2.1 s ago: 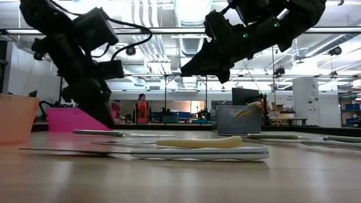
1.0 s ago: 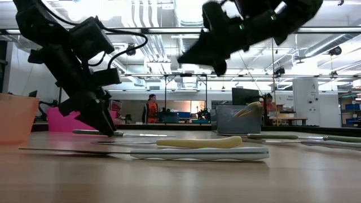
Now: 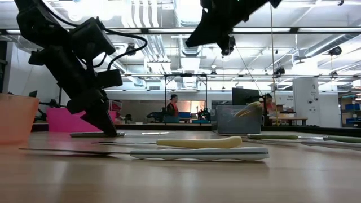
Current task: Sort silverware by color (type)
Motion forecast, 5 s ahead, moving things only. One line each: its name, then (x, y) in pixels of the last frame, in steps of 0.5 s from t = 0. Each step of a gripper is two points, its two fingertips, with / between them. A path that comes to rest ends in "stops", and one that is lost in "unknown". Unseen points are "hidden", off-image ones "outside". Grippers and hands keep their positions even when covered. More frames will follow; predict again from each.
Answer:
green-handled knife: (120, 134) (131, 122) (123, 106) (97, 93) (79, 94) (72, 100) (68, 107) (67, 115) stops
robot's left gripper: (113, 136)/(113, 136) (123, 121)/(123, 121) (121, 107)/(121, 107) (86, 88)/(87, 88) (75, 91)/(76, 91) (69, 97)/(70, 97) (67, 106)/(68, 107) (69, 101)/(72, 103) (112, 61)/(115, 58) (114, 33)/(112, 29) (125, 5)/outside
robot's right gripper: (187, 44)/(187, 45) (191, 59)/(192, 59) (192, 56)/(192, 56) (192, 56)/(192, 57) (193, 58)/(193, 58) (194, 60)/(194, 60) (194, 60)/(194, 60) (194, 60)/(194, 60) (194, 59)/(194, 60) (192, 52)/(192, 53) (196, 59)/(197, 60)

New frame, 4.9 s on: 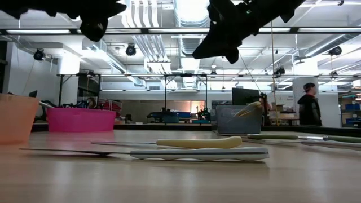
robot's left gripper: (124, 6)/outside (119, 12)/(118, 10) (103, 23)/(103, 23) (89, 27)/(89, 27) (87, 27)/(87, 27) (88, 27)/(88, 27) (88, 26)/(88, 26) (88, 26)/(88, 26) (88, 23)/(88, 23) (88, 20)/(88, 20) (87, 10)/(87, 10)
robot's right gripper: (194, 56)/(194, 56) (197, 62)/(198, 62) (197, 62)/(198, 62) (201, 56)/(201, 57) (270, 87)/(271, 88) (293, 97)/(295, 97) (268, 103)/(279, 106) (259, 131)/(270, 130) (260, 141)/(270, 139) (260, 142)/(263, 141) (260, 142)/(262, 141)

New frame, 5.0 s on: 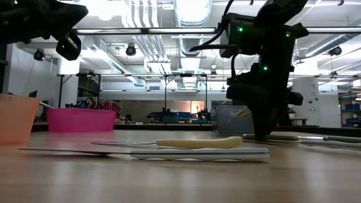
green-handled knife: (253, 136) (241, 126) (239, 132) (237, 137) (237, 137) (237, 136) (233, 136) (230, 137) (227, 137) stops
robot's left gripper: (87, 10)/(87, 10) (88, 12)/(88, 12) (91, 17)/(91, 17) (92, 19)/(92, 19) (92, 20)/(92, 20) (94, 24)/(94, 24) (99, 28)/(99, 28) (107, 29)/(107, 29) (122, 25)/(122, 25) (133, 58)/(133, 58) (150, 60)/(150, 60)
robot's right gripper: (260, 142)/(262, 141) (248, 120)/(249, 120) (236, 107)/(237, 107) (231, 127)/(235, 127) (233, 147)/(241, 145) (231, 131)/(232, 131) (203, 88)/(204, 88) (245, 118)/(245, 118) (213, 132)/(213, 132) (242, 130)/(242, 130) (227, 129)/(228, 129)

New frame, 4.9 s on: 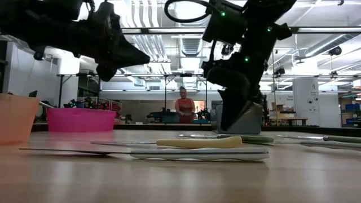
green-handled knife: (227, 137) (217, 137) (206, 138) (193, 139) (184, 139) (183, 139) (183, 139) (159, 139) (156, 139) (154, 139) (152, 138)
robot's left gripper: (149, 59)/(149, 59) (148, 66)/(148, 66) (145, 68)/(145, 68) (143, 90)/(143, 90) (145, 108)/(145, 108) (157, 129)/(157, 129) (167, 135)/(167, 135) (149, 108)/(149, 108) (143, 74)/(143, 74) (134, 121)/(134, 121) (139, 134)/(139, 134)
robot's right gripper: (224, 128)/(224, 128) (231, 135)/(231, 135) (209, 116)/(210, 116) (214, 138)/(215, 138) (177, 126)/(177, 126) (201, 133)/(202, 133) (193, 134)/(194, 134) (158, 124)/(159, 124) (184, 99)/(185, 99) (212, 71)/(212, 71) (235, 45)/(235, 45)

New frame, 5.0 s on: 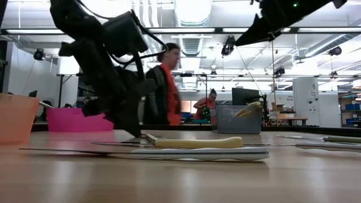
green-handled knife: (152, 138) (149, 139) (149, 139) (149, 139) (149, 139) (149, 139) (146, 138) (143, 137) stops
robot's left gripper: (139, 134)/(139, 134) (157, 117)/(157, 117) (142, 94)/(142, 94) (140, 104)/(151, 101) (140, 125)/(157, 125) (146, 135)/(160, 136) (149, 135)/(153, 135) (149, 130)/(149, 130) (147, 113)/(147, 113) (145, 103)/(145, 103) (133, 112)/(133, 112)
robot's right gripper: (235, 45)/(235, 45) (243, 44)/(243, 44) (243, 44)/(243, 44) (243, 44)/(243, 44) (243, 45)/(243, 45) (243, 45)/(243, 45) (243, 45)/(243, 45) (243, 45)/(243, 45) (243, 45)/(243, 45) (229, 31)/(229, 31) (192, 70)/(192, 70)

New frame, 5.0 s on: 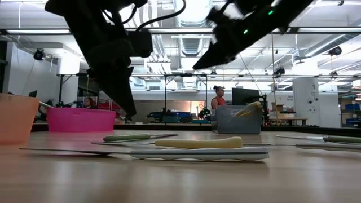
robot's left gripper: (133, 112)/(133, 112) (136, 119)/(136, 119) (143, 119)/(147, 120) (141, 130)/(148, 133) (135, 134)/(143, 137) (135, 136)/(143, 139) (137, 138)/(140, 139) (138, 136)/(140, 136) (140, 131)/(140, 131) (140, 126)/(140, 126) (142, 114)/(142, 114)
robot's right gripper: (192, 70)/(192, 70) (172, 116)/(172, 116) (173, 129)/(173, 129) (173, 131)/(173, 131) (173, 134)/(173, 134) (173, 135)/(173, 134) (173, 135)/(173, 135) (173, 133)/(173, 133) (172, 128)/(172, 127) (172, 125)/(172, 125) (175, 125)/(175, 125)

